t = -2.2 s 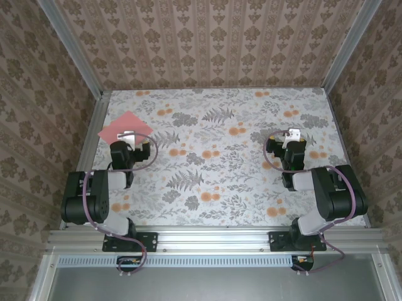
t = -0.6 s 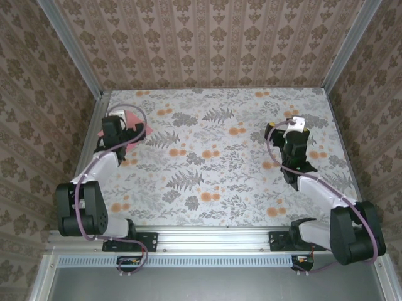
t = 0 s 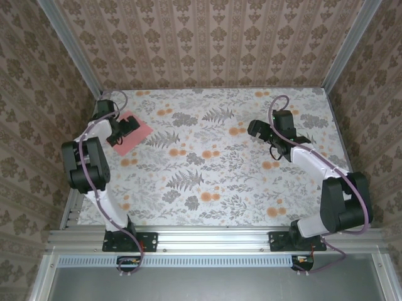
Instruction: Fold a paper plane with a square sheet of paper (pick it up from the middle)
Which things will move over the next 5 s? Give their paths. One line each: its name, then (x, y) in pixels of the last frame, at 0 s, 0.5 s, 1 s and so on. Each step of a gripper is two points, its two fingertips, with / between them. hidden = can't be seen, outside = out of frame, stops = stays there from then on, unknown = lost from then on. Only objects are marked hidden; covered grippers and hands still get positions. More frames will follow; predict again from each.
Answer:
pink square paper sheet: (125, 132) (128, 133) (149, 138) (179, 148) (192, 152) (192, 152) (204, 163) (218, 174) (222, 176) (222, 174) (221, 172)
robot's left gripper: (118, 139)/(135, 127) (127, 135)/(143, 126) (149, 139)/(166, 134) (192, 155)/(210, 153) (145, 139)/(160, 127) (130, 148)/(144, 134) (130, 151)/(146, 138) (133, 150)/(150, 138) (134, 151)/(151, 139) stops
robot's right gripper: (252, 127)/(271, 134) (241, 131)/(259, 139) (241, 132)/(259, 140) (241, 129)/(259, 136) (202, 146)/(221, 147) (178, 158)/(197, 152) (192, 173)/(211, 164) (207, 182)/(227, 172) (209, 170)/(231, 167) (212, 175)/(233, 172) (211, 172)/(231, 166)

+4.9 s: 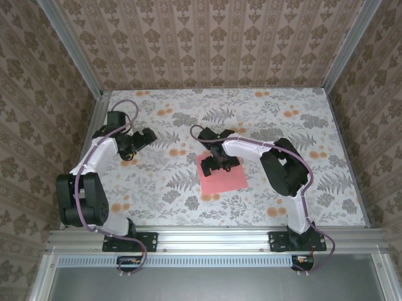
pink square paper sheet: (221, 172) (221, 172) (221, 172) (221, 171) (210, 164) (205, 161) (208, 163) (211, 165) stops
robot's left gripper: (136, 152)/(153, 140) (139, 152)/(156, 140) (140, 152)/(157, 141) (140, 152)/(157, 141) (146, 151)/(161, 141) (174, 148)/(185, 141) (197, 154)/(203, 152) (204, 155)/(206, 154) (203, 157)/(205, 157) (204, 157)/(206, 156) (205, 155)/(207, 153)
robot's right gripper: (210, 172)/(230, 166) (211, 171)/(232, 167) (210, 173)/(231, 170) (211, 173)/(229, 170) (209, 170)/(218, 170) (206, 155)/(211, 158) (210, 160)/(214, 162) (212, 164)/(216, 166) (212, 162)/(221, 166) (213, 163)/(225, 165) (214, 165)/(222, 167)

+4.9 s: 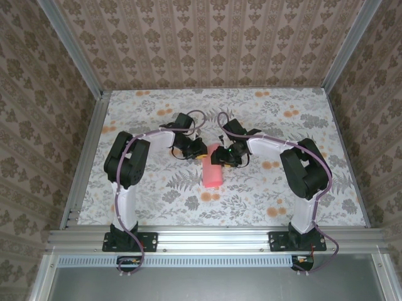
robot's left gripper: (205, 156)/(207, 155) (201, 149)/(205, 147) (195, 155)/(200, 153) (193, 153)/(198, 151) (194, 154)/(200, 152) (196, 155)/(201, 153) (202, 155)/(206, 153) (205, 158)/(207, 157) (205, 160)/(207, 159) stops

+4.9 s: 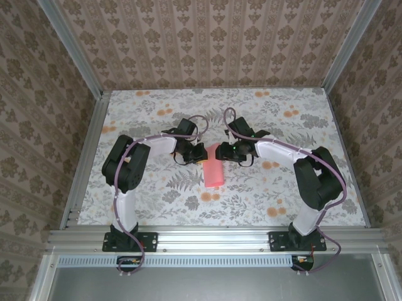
robot's right gripper: (218, 157)/(226, 158) (214, 161)/(217, 162) (217, 164)/(220, 164) (217, 164)/(221, 165) (221, 173)/(224, 174) (223, 181)/(223, 181) (225, 184)/(226, 184) (216, 160)/(216, 160) (216, 158)/(217, 158) (216, 152)/(217, 153) (217, 151)/(218, 152)

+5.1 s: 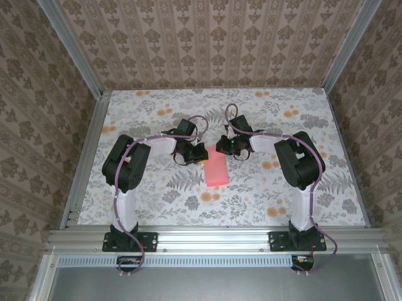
pink square paper sheet: (215, 166) (215, 166) (215, 166) (215, 166) (215, 166) (215, 166) (215, 166) (210, 171) stops
robot's left gripper: (206, 161)/(207, 161) (206, 161)/(207, 161) (206, 161)/(207, 161) (206, 161)/(207, 161) (206, 161)/(207, 161) (206, 161)/(207, 161) (206, 161)/(207, 161) (207, 160)/(209, 159) (215, 159)/(216, 158) stops
robot's right gripper: (217, 150)/(218, 150) (217, 147)/(218, 147) (217, 146)/(218, 146) (221, 142)/(222, 143) (223, 161)/(224, 161) (223, 161)/(224, 161) (223, 173)/(224, 173) (219, 177)/(220, 177) stops

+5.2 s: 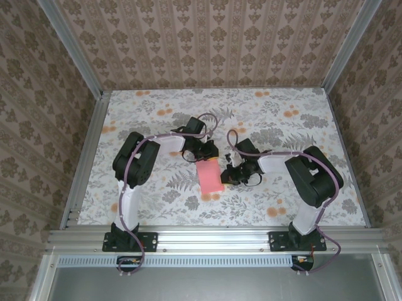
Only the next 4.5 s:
robot's left gripper: (216, 157)/(217, 157) (215, 156)/(216, 156) (216, 156)/(217, 156) (217, 160)/(219, 159) (217, 160)/(220, 158) (219, 162)/(220, 162) (215, 161)/(217, 161) (214, 157)/(215, 156) (213, 154)/(214, 153) (210, 147)/(212, 147)
robot's right gripper: (220, 184)/(221, 184) (223, 180)/(224, 181) (215, 176)/(216, 176) (216, 177)/(217, 177) (216, 177)/(217, 177) (216, 177)/(217, 177) (216, 178)/(217, 178) (217, 178)/(218, 178) (218, 178)/(219, 178) (219, 181)/(220, 181)

